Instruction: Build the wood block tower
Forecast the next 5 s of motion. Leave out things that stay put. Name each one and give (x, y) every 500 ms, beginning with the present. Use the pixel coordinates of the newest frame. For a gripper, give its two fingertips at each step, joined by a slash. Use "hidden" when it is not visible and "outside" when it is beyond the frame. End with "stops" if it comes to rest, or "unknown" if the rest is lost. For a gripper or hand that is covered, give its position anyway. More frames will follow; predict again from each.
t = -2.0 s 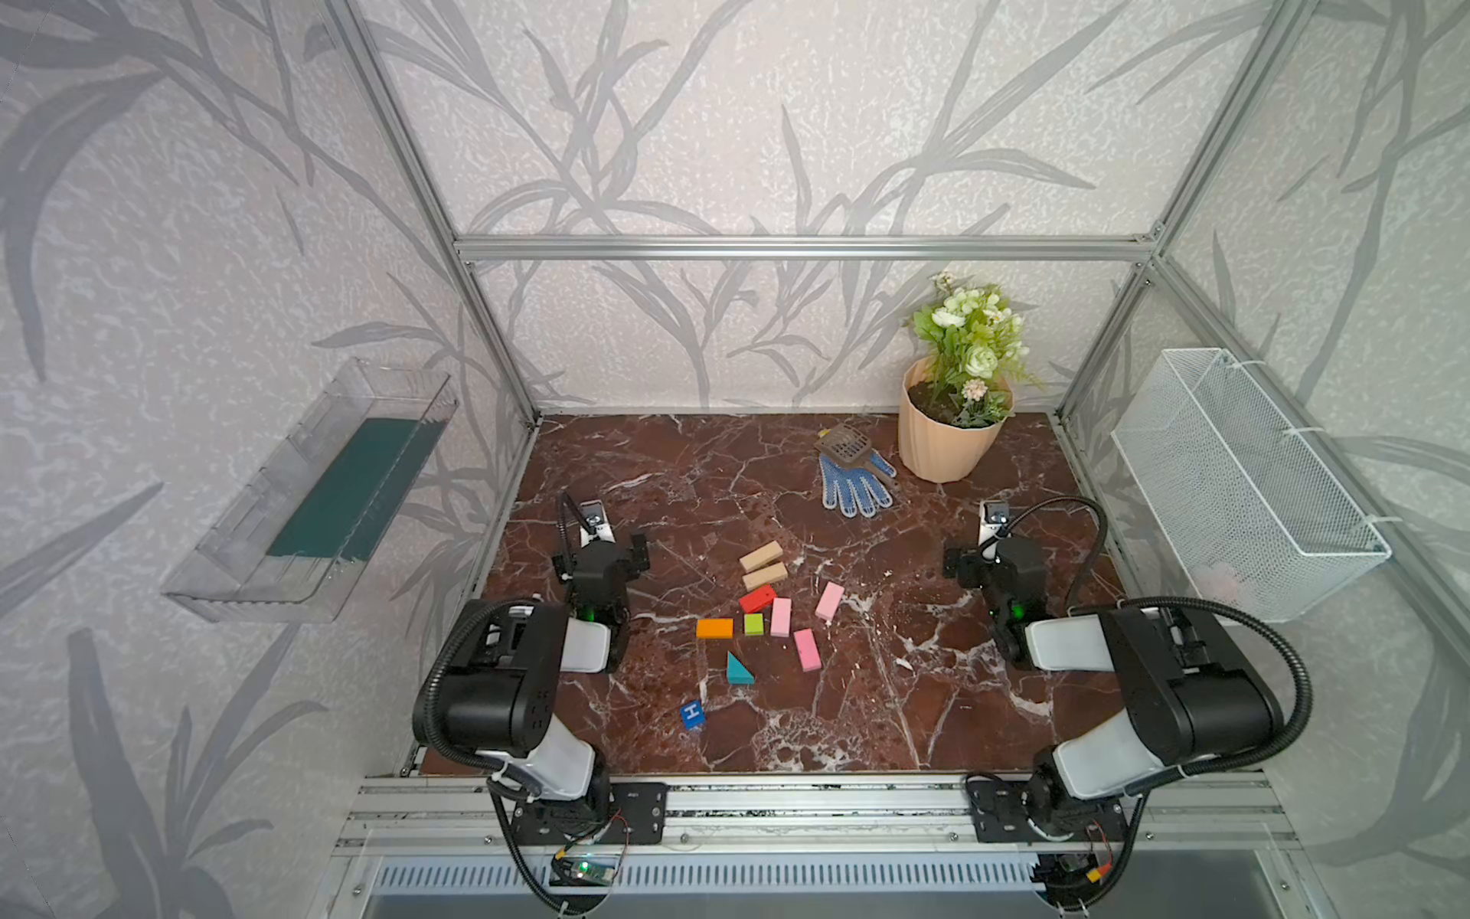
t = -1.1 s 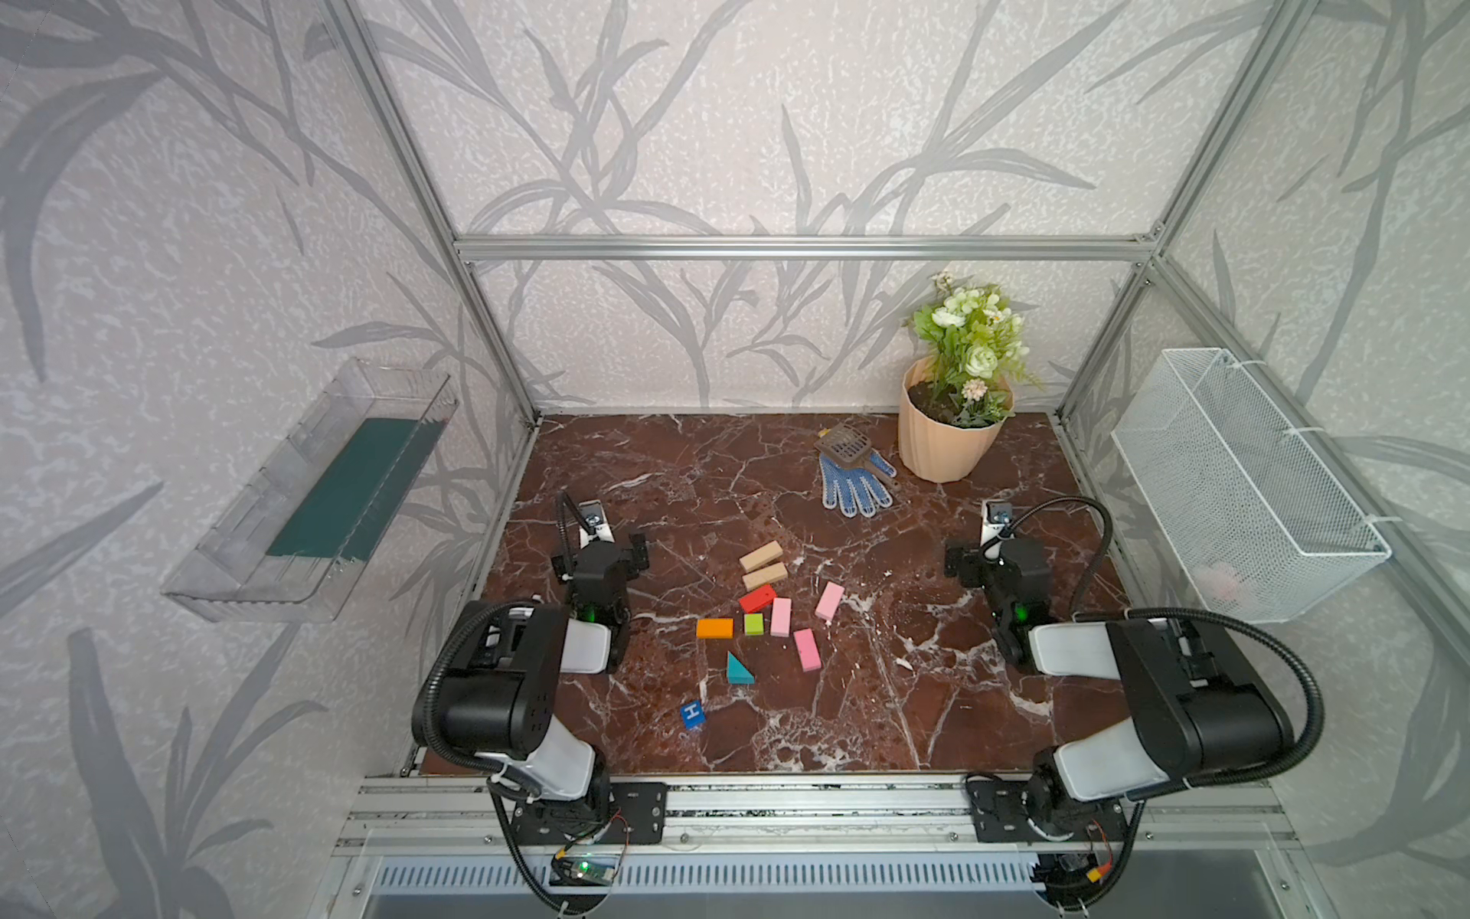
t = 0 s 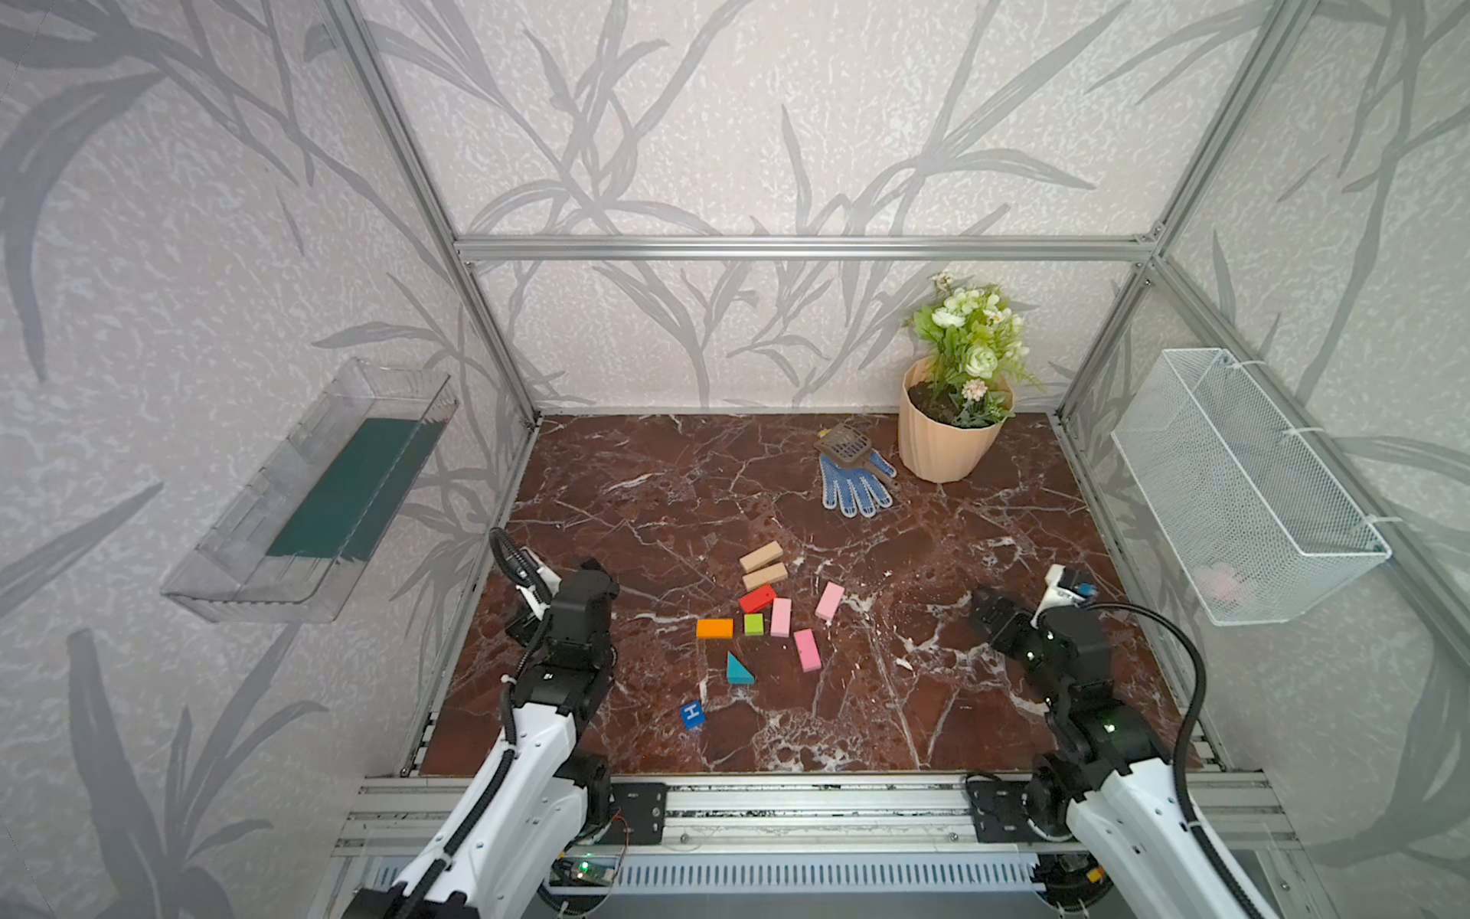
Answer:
robot's left gripper: (519, 601)/(575, 559) (534, 592)/(588, 556) (538, 589)/(592, 553) (539, 590)/(594, 554) (540, 590)/(594, 555) (541, 590)/(595, 555) (542, 589)/(596, 555) (542, 589)/(596, 555) (549, 583)/(605, 551) stops
robot's right gripper: (979, 586)/(1027, 611) (833, 608)/(883, 605) (802, 611)/(847, 605) (803, 602)/(845, 597) (759, 578)/(805, 571) (739, 583)/(786, 572) (738, 583)/(785, 570) (740, 578)/(779, 568) (766, 560)/(807, 550) (931, 534)/(976, 542) (917, 539)/(959, 542)

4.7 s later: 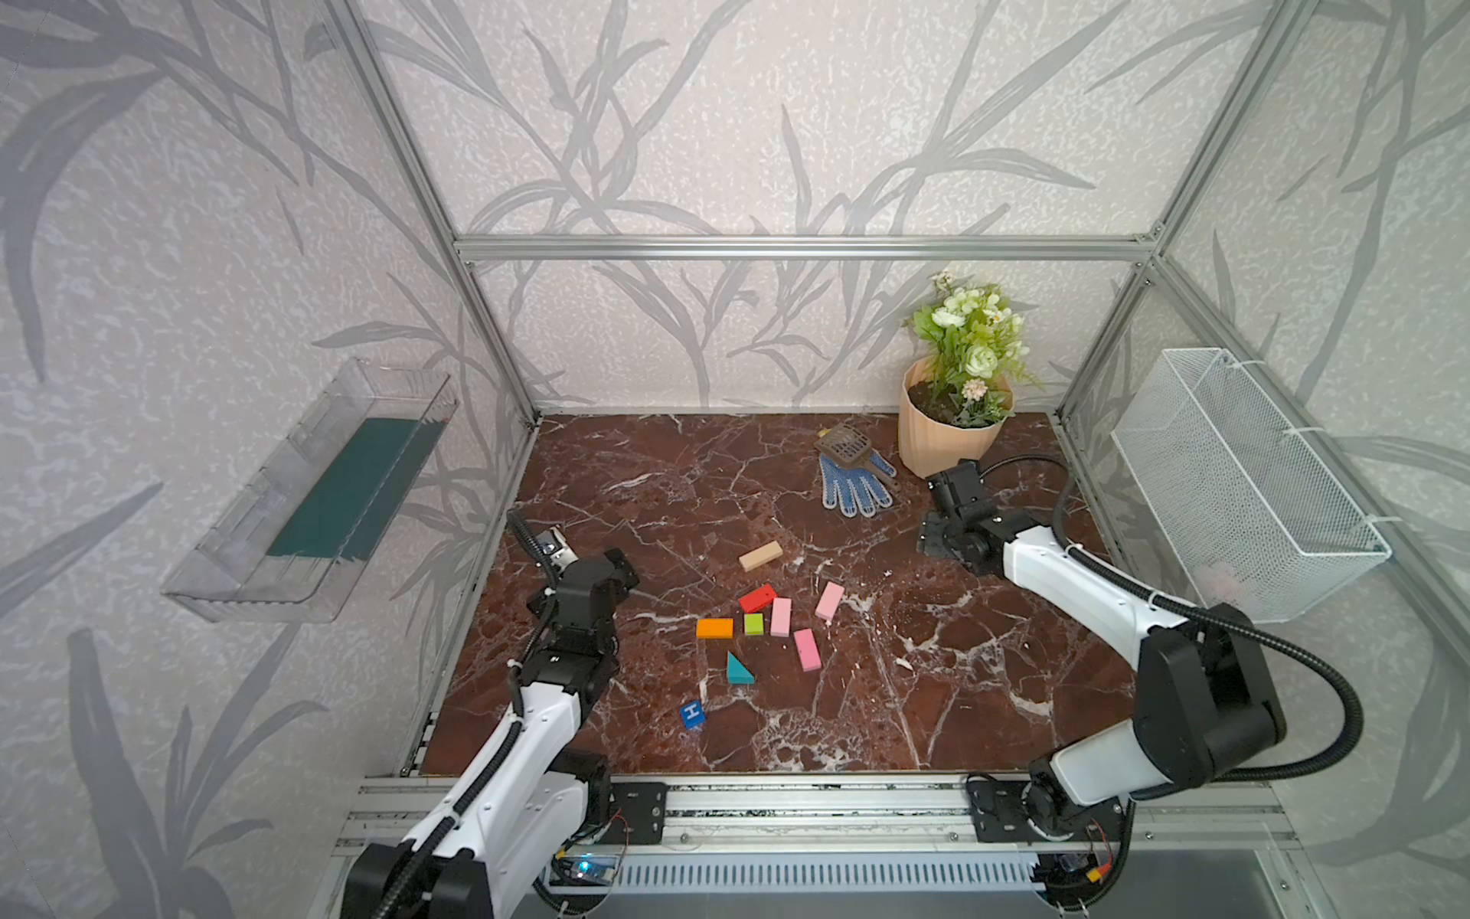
robot's right gripper: (931, 532)/(976, 537) (910, 545)/(952, 547) (894, 539)/(935, 540) (885, 544)/(924, 544) (881, 546)/(920, 545) (879, 546)/(920, 545) (878, 552)/(929, 550) (887, 548)/(938, 546) (795, 546)/(844, 525) (751, 560)/(798, 534) (738, 573)/(781, 546)

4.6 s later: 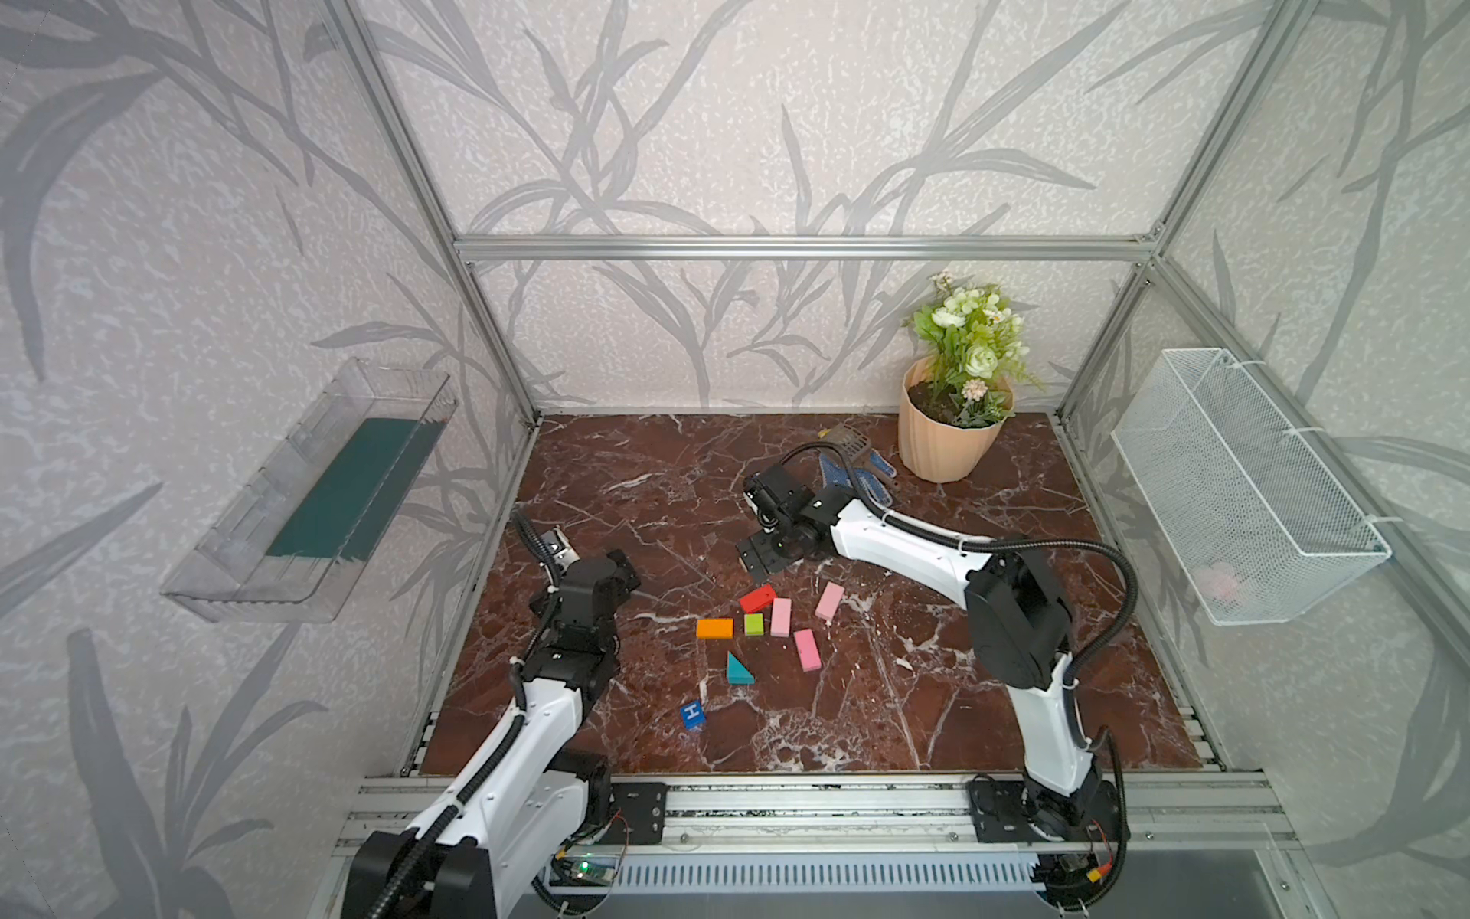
robot's left gripper: (553, 582)/(609, 550) (553, 582)/(609, 551) (553, 582)/(609, 551) (553, 582)/(609, 551) (553, 582)/(609, 551) (558, 583)/(614, 553) (588, 542)/(638, 514) (726, 547)/(771, 550) (746, 545)/(790, 552) stops
robot's right gripper: (748, 563)/(795, 536) (736, 573)/(779, 546) (740, 570)/(780, 548) (742, 565)/(781, 548) (741, 563)/(782, 547) (746, 563)/(783, 549) (800, 567)/(841, 555) (895, 560)/(938, 561) (893, 559)/(936, 560) (885, 567)/(926, 567) (879, 565)/(920, 564)

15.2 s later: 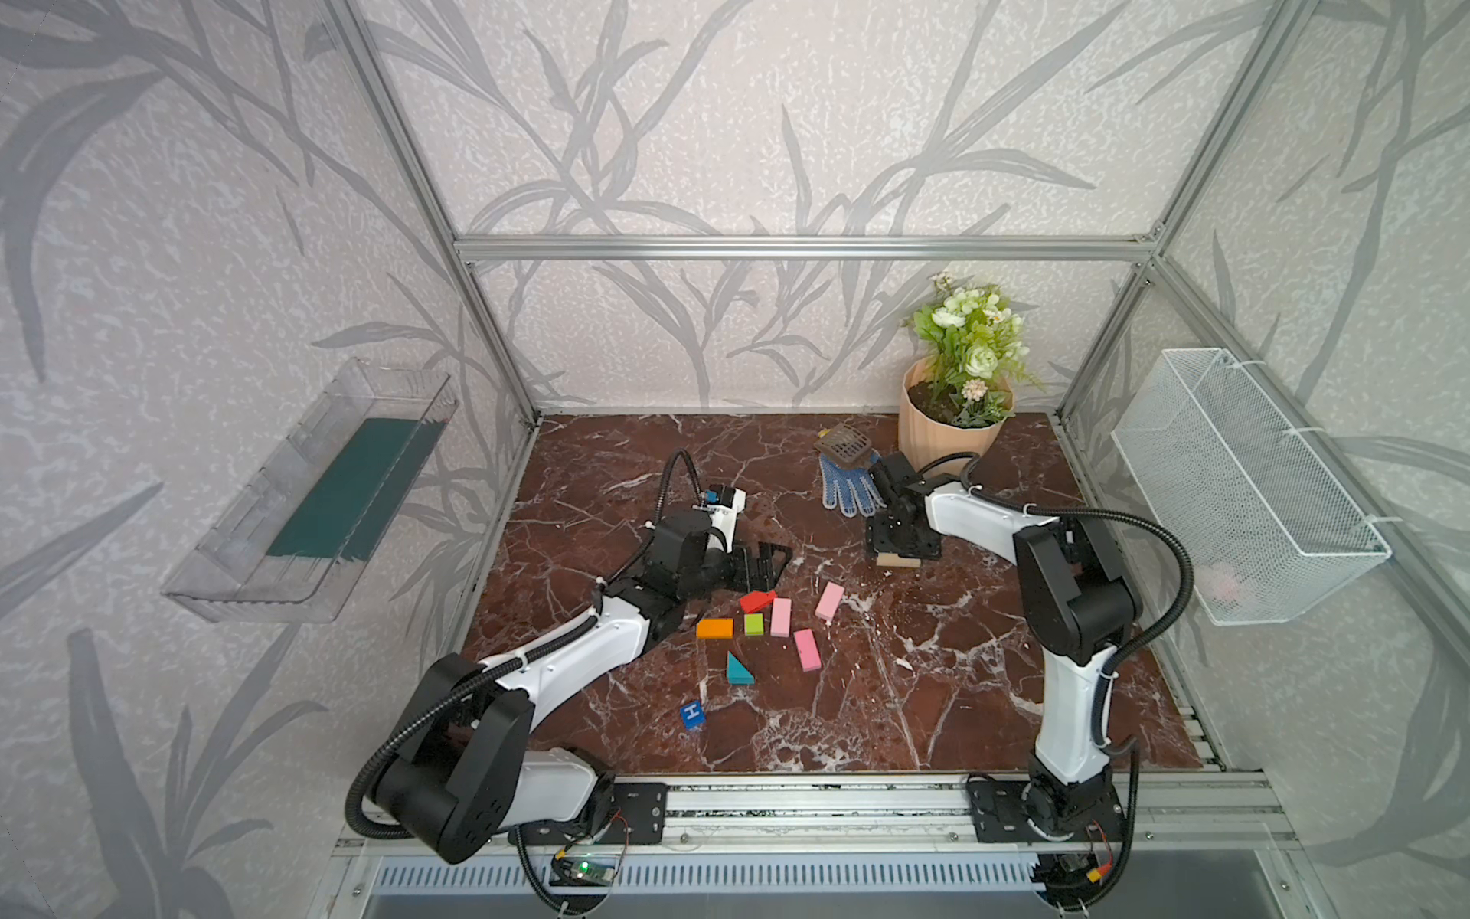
robot's left gripper: (747, 545)/(791, 553) (747, 546)/(791, 553) (709, 539)/(759, 544) (609, 567)/(665, 546) (579, 595)/(629, 561) (594, 588)/(647, 560) (608, 580)/(662, 556) (609, 580)/(663, 557) (610, 581)/(664, 558) (610, 580)/(665, 557) (631, 569)/(685, 552)
robot's right gripper: (877, 548)/(919, 550) (876, 551)/(928, 552) (859, 545)/(914, 542) (847, 563)/(902, 547) (782, 591)/(834, 570) (738, 622)/(783, 600) (774, 644)/(818, 629) (782, 652)/(816, 640) (792, 652)/(819, 644) (798, 647)/(814, 642) (807, 638)/(824, 634)

